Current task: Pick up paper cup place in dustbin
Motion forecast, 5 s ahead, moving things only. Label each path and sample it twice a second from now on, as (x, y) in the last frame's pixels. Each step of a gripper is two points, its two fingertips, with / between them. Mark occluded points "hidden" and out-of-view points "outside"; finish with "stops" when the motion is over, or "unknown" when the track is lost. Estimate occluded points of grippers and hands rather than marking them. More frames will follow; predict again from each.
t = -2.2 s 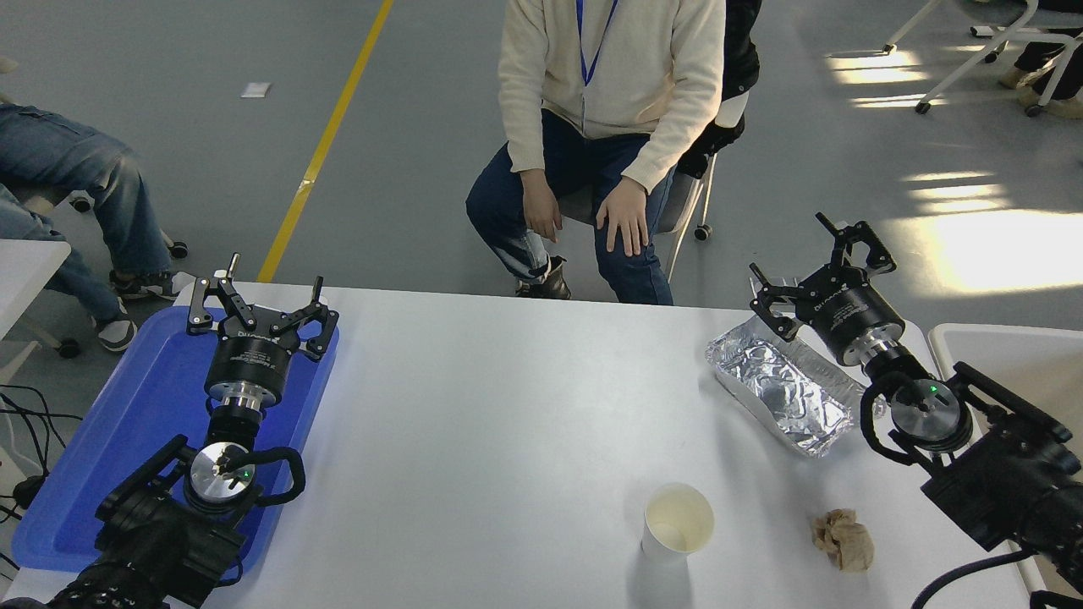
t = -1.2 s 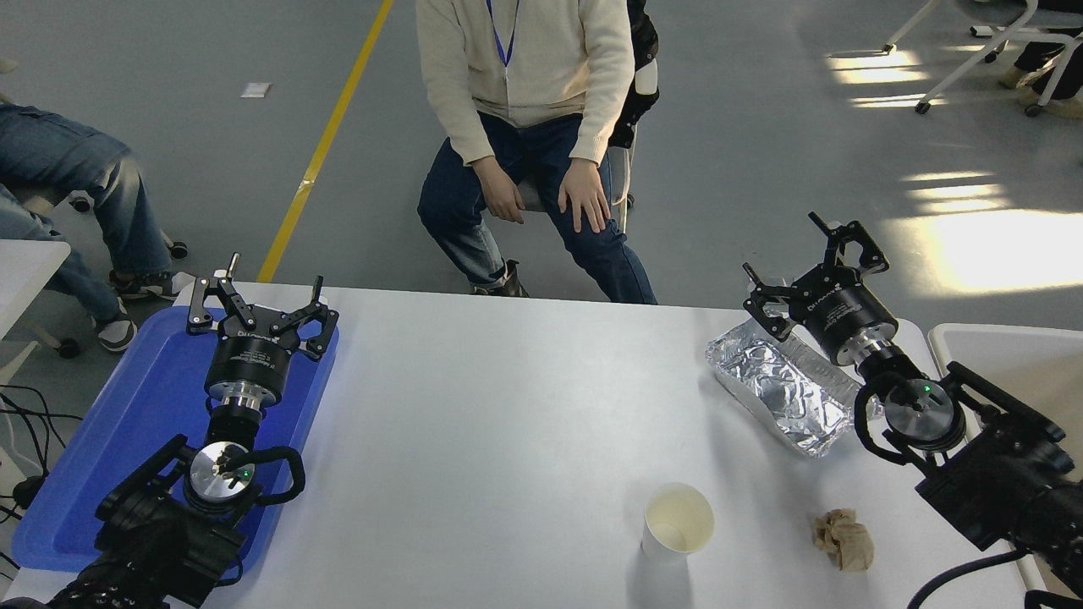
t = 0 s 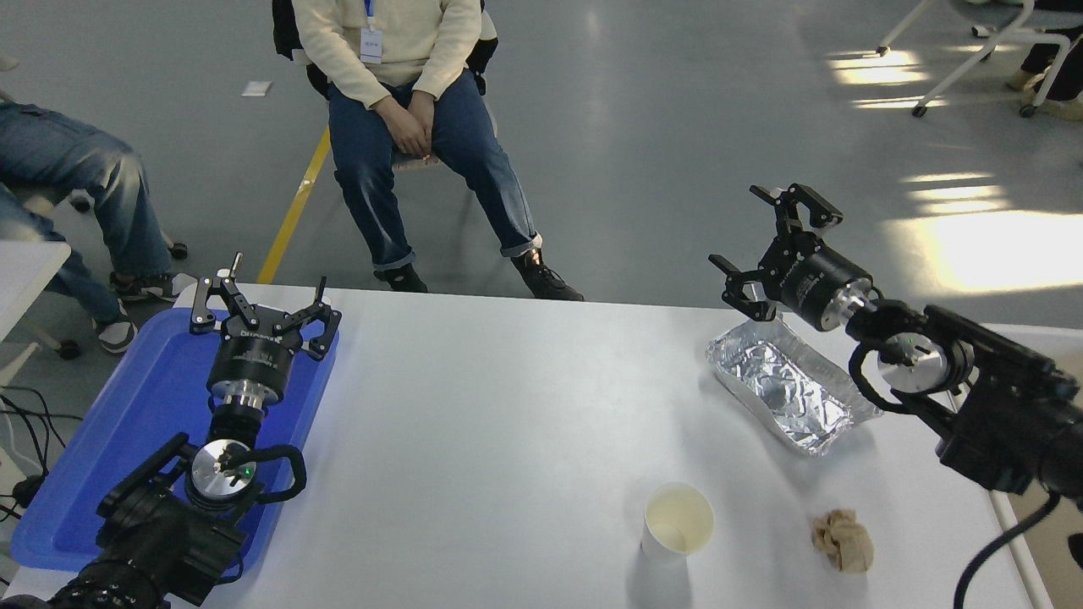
robot's right gripper: (742, 189)/(711, 254) (701, 228)/(711, 292) (674, 291)/(709, 338) (714, 331)/(770, 354) (727, 352)/(796, 348) (721, 376)/(800, 373) (776, 378)/(866, 376) (783, 364)/(879, 365) (773, 363)/(871, 370) (730, 387)/(822, 387) (686, 442)/(768, 434)

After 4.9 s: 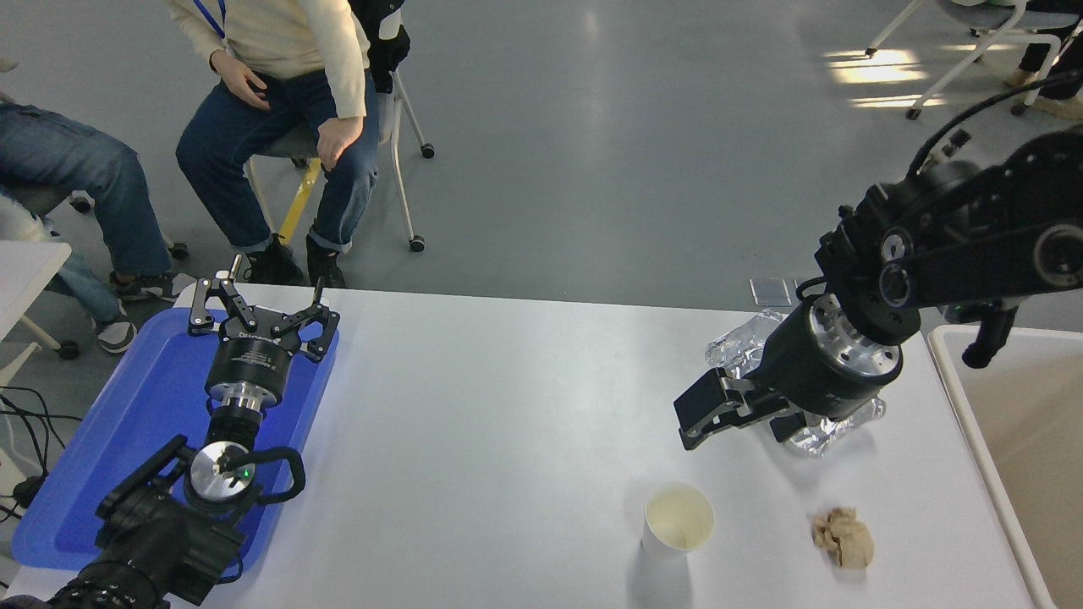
white paper cup: (677, 524) (677, 524) (677, 524) (677, 524) (677, 524) (677, 524) (679, 516) (706, 454) (748, 386) (823, 352) (955, 346)
robot's right gripper: (693, 434)/(778, 429) (673, 465)/(746, 451) (675, 488)/(742, 474) (680, 503)/(745, 491) (681, 513)/(736, 504) (701, 519)/(701, 519) (703, 508)/(703, 508) (740, 444)/(740, 444) (777, 371)/(777, 371) (834, 339)/(834, 339) (1003, 338)/(1003, 338)

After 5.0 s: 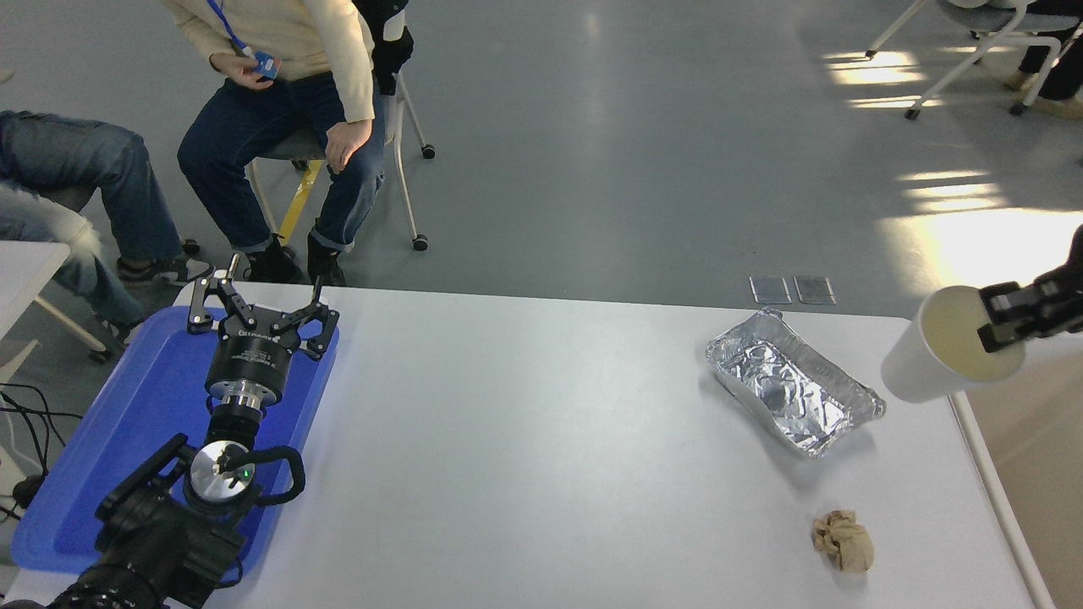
white paper cup: (953, 345) (1075, 397) hidden hidden hidden (1071, 479) hidden hidden hidden hidden hidden
robot's right gripper: (999, 338)/(999, 338) outside outside outside outside (1081, 482)/outside (1051, 461)/outside (990, 400)/(1071, 404) (937, 407)/(1014, 396) (877, 411)/(952, 386) (741, 398)/(821, 393)

